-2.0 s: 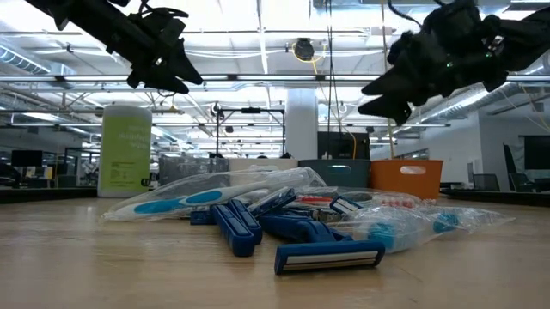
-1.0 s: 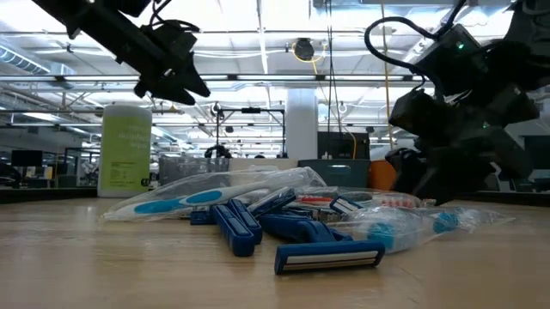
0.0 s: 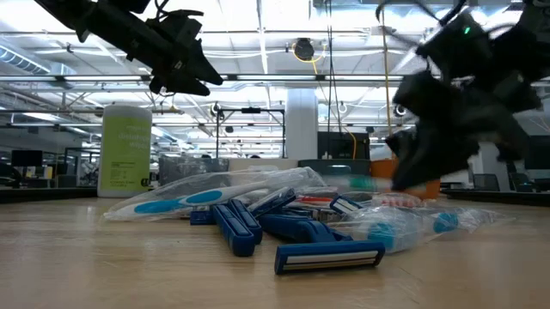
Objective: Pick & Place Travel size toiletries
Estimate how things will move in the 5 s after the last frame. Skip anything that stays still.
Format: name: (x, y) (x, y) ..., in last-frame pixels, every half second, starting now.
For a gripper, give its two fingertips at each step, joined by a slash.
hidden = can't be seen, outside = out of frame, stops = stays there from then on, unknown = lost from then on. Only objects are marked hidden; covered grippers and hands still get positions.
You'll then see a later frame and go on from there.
green wrapped toothbrush: (357, 182) (341, 101) (333, 52) (339, 24) (339, 26) (335, 29) (332, 33) (321, 59) (301, 81) (244, 100) (196, 152)
robot's left gripper: (213, 93)/(224, 83) (214, 92)/(225, 82) (251, 64)/(258, 46) (301, 40)/(309, 25) (339, 23)/(348, 4) (341, 23)/(344, 18) (335, 24)/(336, 23) (313, 65)/(314, 64) (315, 81)/(315, 81) (237, 102)/(237, 101) (199, 141)/(200, 141)
robot's right gripper: (391, 181)/(390, 181) (366, 104)/(365, 104) (351, 65)/(351, 66) (354, 42)/(354, 43) (354, 45)/(354, 46) (354, 44)/(354, 45) (352, 69)/(353, 71) (362, 73)/(365, 80) (367, 81)/(369, 86) stops

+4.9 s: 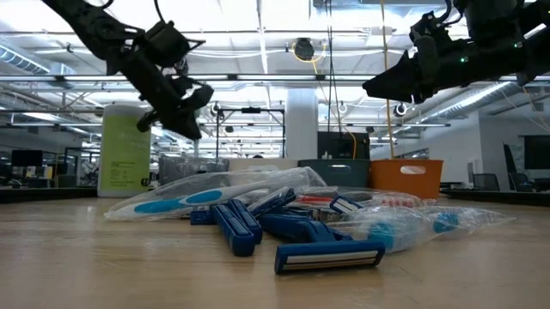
green wrapped toothbrush: (196, 148) (194, 171) (194, 176) stops
wrapped toothbrush with turquoise bristles: (423, 227) (423, 227) (423, 227) (423, 227) (424, 226) (422, 224) (399, 200) (375, 117) (352, 35) (335, 2) (329, 3)
blue disposable razor: (315, 242) (315, 242) (315, 242) (315, 242) (315, 242) (299, 243) (235, 245) (233, 245) stops
blue disposable razor: (228, 227) (228, 227) (228, 227) (228, 227) (228, 227) (222, 227) (199, 227) (194, 227) (188, 227) stops
blue disposable razor: (243, 220) (243, 220) (243, 220) (243, 220) (243, 220) (239, 220) (221, 220) (217, 219) (214, 219) stops
blue disposable razor: (294, 217) (294, 217) (294, 217) (294, 217) (294, 217) (287, 218) (261, 219) (259, 219) stops
blue disposable razor: (383, 217) (383, 217) (383, 217) (383, 217) (383, 217) (383, 217) hidden hidden (395, 216) stops
robot's left gripper: (199, 140)/(200, 140) (196, 143)/(202, 141) (209, 131)/(216, 124) (226, 110)/(230, 101) (228, 106)/(233, 98) (228, 107)/(234, 97) (228, 107)/(234, 97) (228, 106)/(234, 97) (256, 70)/(260, 60) (294, 9)/outside outside
robot's right gripper: (367, 85)/(369, 90) (367, 85)/(369, 90) (367, 85)/(370, 91) (406, 122)/(393, 129) (481, 158)/(445, 164) (507, 232)/(459, 227) (491, 241)/(485, 240) (469, 88)/(465, 89) (368, 2)/(368, 3) (345, 30)/(345, 30) (345, 32)/(344, 32)

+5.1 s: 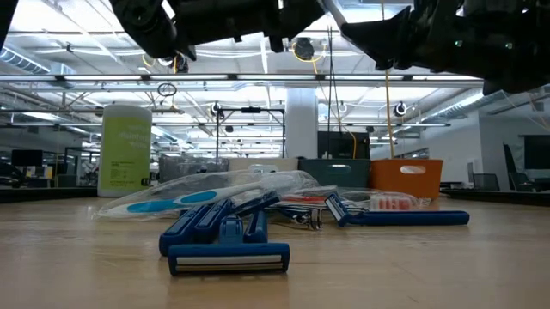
wrapped toothbrush with turquoise bristles: (329, 3) (328, 4) (269, 20) (214, 87) (184, 149) (188, 162) (191, 176) stops
red wrapped toothbrush: (335, 201) (335, 201) (335, 201) (335, 201) (335, 201) (335, 201) (335, 201) (335, 201) (332, 195) (324, 181) (316, 168)
robot's left gripper: (334, 4)/outside outside (279, 25)/(279, 25) (217, 102)/(217, 102) (189, 153)/(191, 153) (189, 153)/(198, 151) (195, 146)/(209, 142) (216, 110)/(229, 102) (224, 104)/(237, 95) (228, 102)/(240, 92) (229, 102)/(241, 91)
robot's right gripper: (345, 33)/(344, 34) (344, 35)/(344, 36) (344, 59)/(343, 63) (359, 74)/(360, 77) (360, 74)/(360, 77) (360, 74)/(360, 77) (360, 74)/(360, 77) (369, 99)/(360, 105) (401, 177)/(387, 180) (404, 213)/(393, 211) (390, 205)/(387, 205)

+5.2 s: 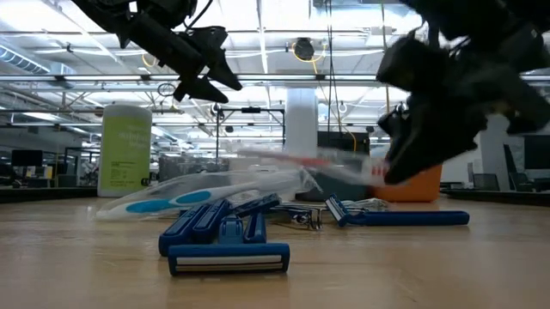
red wrapped toothbrush: (314, 163) (332, 71) (342, 45) (343, 45) (345, 44) (337, 43) (300, 51) (259, 94) (218, 136) (196, 161) (188, 172)
robot's left gripper: (231, 101)/(243, 89) (240, 87)/(250, 76) (285, 67)/(290, 48) (329, 38)/(336, 22) (339, 36)/(346, 22) (340, 29)/(341, 28) (294, 44)/(295, 44) (218, 113)/(219, 114) (208, 142)/(217, 142) (181, 145)/(202, 148) (198, 105)/(215, 101)
robot's right gripper: (389, 178)/(386, 178) (377, 94)/(376, 94) (371, 84)/(371, 85) (370, 76)/(369, 78) (370, 79)/(370, 81) (370, 82)/(369, 84) (374, 87)/(370, 100) stops

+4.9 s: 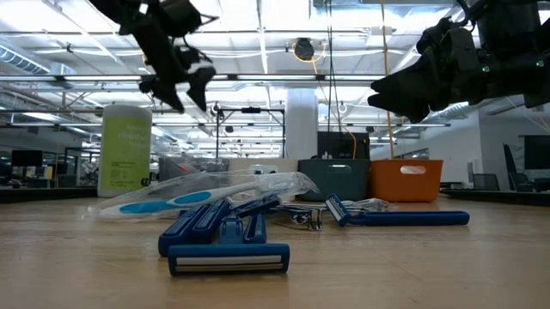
blue and white wrapped toothbrush: (202, 196) (202, 196) (202, 196) (200, 196) (203, 185) (215, 155) (223, 65) (210, 72) (192, 113) (189, 144) (192, 173)
blue disposable razor: (186, 227) (186, 227) (186, 227) (187, 227) (179, 227) (151, 229) (143, 228) stops
blue disposable razor: (211, 219) (211, 219) (211, 219) (212, 219) (212, 213) (205, 199) (212, 201) (207, 206) stops
robot's left gripper: (188, 112)/(208, 110) (224, 104)/(226, 85) (217, 126)/(198, 111) (213, 207)/(197, 208) (215, 202)/(208, 202) (221, 152)/(221, 152) (233, 57)/(233, 56) (221, 64)/(222, 63) (199, 131)/(200, 130) (193, 139)/(202, 134) (200, 128)/(216, 117)

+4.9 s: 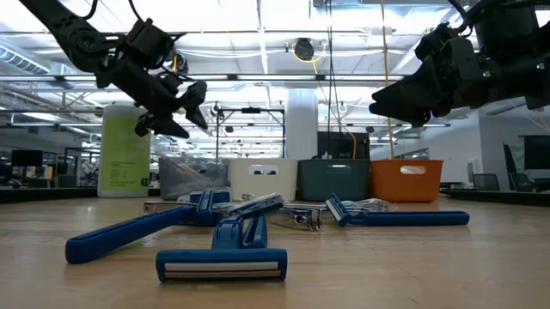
silver nail clipper: (258, 201) (258, 201) (258, 201) (258, 201) (263, 199) (282, 172) (313, 112) (332, 75) (332, 72) (331, 71) (332, 66)
robot's left gripper: (194, 135)/(211, 126) (221, 114)/(231, 98) (230, 100)/(238, 84) (233, 96)/(240, 80) (233, 96)/(240, 80) (232, 100)/(238, 83) (255, 83)/(258, 71) (303, 77)/(310, 64) (322, 76)/(331, 61) (322, 79)/(330, 66) (330, 65)/(330, 64)
robot's right gripper: (375, 97)/(371, 107) (369, 106)/(364, 114) (298, 165)/(304, 163) (274, 204)/(282, 200) (287, 217)/(289, 216) (294, 152)/(294, 152) (344, 104)/(344, 104) (342, 84)/(342, 84) stops

